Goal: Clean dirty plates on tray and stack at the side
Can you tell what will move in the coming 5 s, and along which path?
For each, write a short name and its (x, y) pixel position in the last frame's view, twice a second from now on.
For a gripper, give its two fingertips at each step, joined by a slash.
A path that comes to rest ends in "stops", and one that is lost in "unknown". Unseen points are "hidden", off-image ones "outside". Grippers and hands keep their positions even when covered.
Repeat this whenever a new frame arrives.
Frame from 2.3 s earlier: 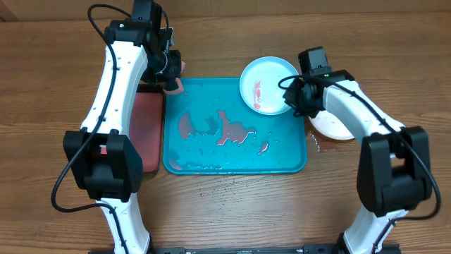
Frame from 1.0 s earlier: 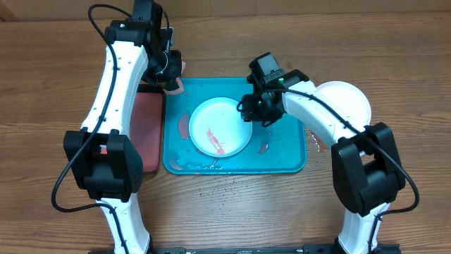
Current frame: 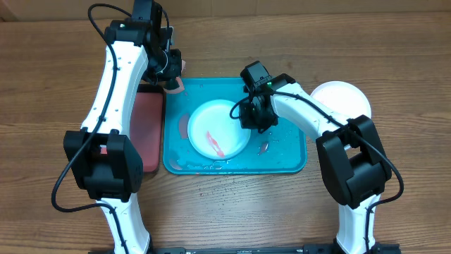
light blue plate: (219, 129) (218, 106) (217, 106) (217, 107) (216, 106) (214, 109) (210, 110) stops
green and pink sponge: (175, 78) (183, 88) (201, 103) (217, 116) (202, 98) (210, 112) (203, 108) (206, 107) (213, 113) (214, 116) (215, 118)
robot's left gripper: (173, 75)/(173, 75) (183, 89)/(183, 89) (201, 101)/(201, 101) (218, 118)/(218, 118) (197, 94)/(197, 94) (206, 126)/(206, 126) (207, 95)/(207, 95) (201, 102)/(202, 102) (215, 131)/(215, 131) (181, 100)/(182, 100) (215, 110)/(215, 111)
robot's right gripper: (252, 124)/(252, 124) (250, 114)/(250, 114) (249, 114)/(249, 114) (248, 115)/(248, 115) (247, 116)/(247, 116) (244, 119)/(244, 119) (243, 118)/(243, 118) stops

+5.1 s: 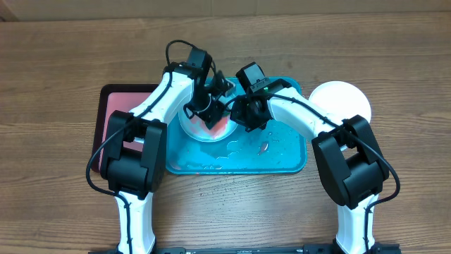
light blue plate: (208, 114) (208, 113) (207, 117) (206, 118) (209, 113) (215, 112) (242, 98) (257, 96) (271, 83) (266, 71) (275, 67)
green and pink sponge: (215, 119) (217, 114) (211, 116) (204, 115) (196, 99) (184, 81) (183, 76) stops
robot's left gripper: (219, 118)/(219, 118) (217, 101)/(217, 101) (187, 109)/(187, 109) (215, 114)/(215, 114) (187, 103)/(187, 103) (184, 73)/(184, 73) stops
robot's right gripper: (240, 121)/(240, 121) (240, 120)/(240, 120) (238, 122)/(238, 122) (239, 122)/(239, 122) (240, 120)/(240, 120) (245, 121)/(245, 121) (278, 104)/(278, 104) (290, 102)/(290, 102) (305, 92)/(305, 92) (293, 85)/(293, 85) (301, 86)/(301, 86)

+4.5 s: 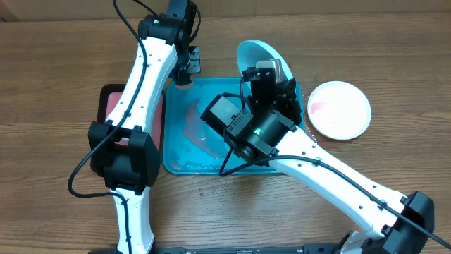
light blue plate: (266, 71) (275, 67) (270, 72) (285, 72) (317, 77) (332, 95) (343, 110) (340, 110) stops
green and pink sponge: (184, 75) (184, 75) (184, 75) (184, 75) (184, 75) (184, 75) (181, 75) (157, 78) (128, 96) (118, 114) (123, 122)
robot's left gripper: (183, 71)/(183, 71) (183, 71)/(184, 71) (183, 71)/(184, 71) (183, 71)/(183, 71) (183, 70)/(184, 70) (183, 70)/(184, 70) (182, 73)/(182, 73) (153, 70)/(153, 70) (119, 98)/(120, 97) (119, 120)/(119, 120) (109, 128)/(134, 124)
robot's right gripper: (293, 85)/(293, 85) (301, 86)/(301, 86) (299, 90)/(299, 90) (303, 93)/(303, 93) (377, 93)/(377, 93) (372, 118)/(372, 118) (364, 117)/(375, 124) (326, 95)/(341, 101) (287, 87)/(310, 92) (280, 88)/(305, 92) (280, 88)/(305, 93)

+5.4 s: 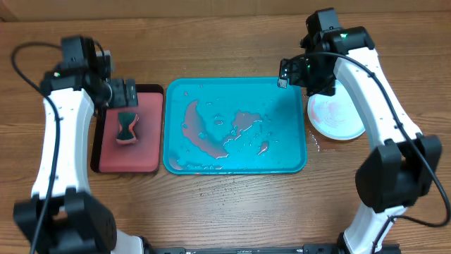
robot's left gripper: (97, 100)/(134, 94) (96, 84)/(135, 77) (97, 84)/(135, 77) (97, 84)/(135, 77) (97, 84)/(136, 77) (97, 84)/(136, 77) (97, 84)/(136, 77) (97, 84)/(135, 77) (73, 75)/(118, 68) (94, 116)/(138, 115) (115, 145)/(155, 147)
robot's right gripper: (281, 86)/(314, 91) (318, 71)/(362, 76) (332, 87)/(380, 93) (349, 80)/(400, 87) (353, 107)/(401, 110) (328, 140)/(366, 139) (323, 144)/(360, 142) stops

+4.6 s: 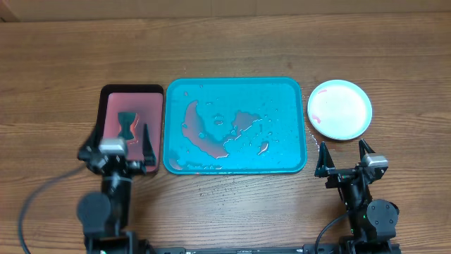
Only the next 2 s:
robot's left gripper: (101, 125)/(144, 125) (117, 148)/(156, 150) stops

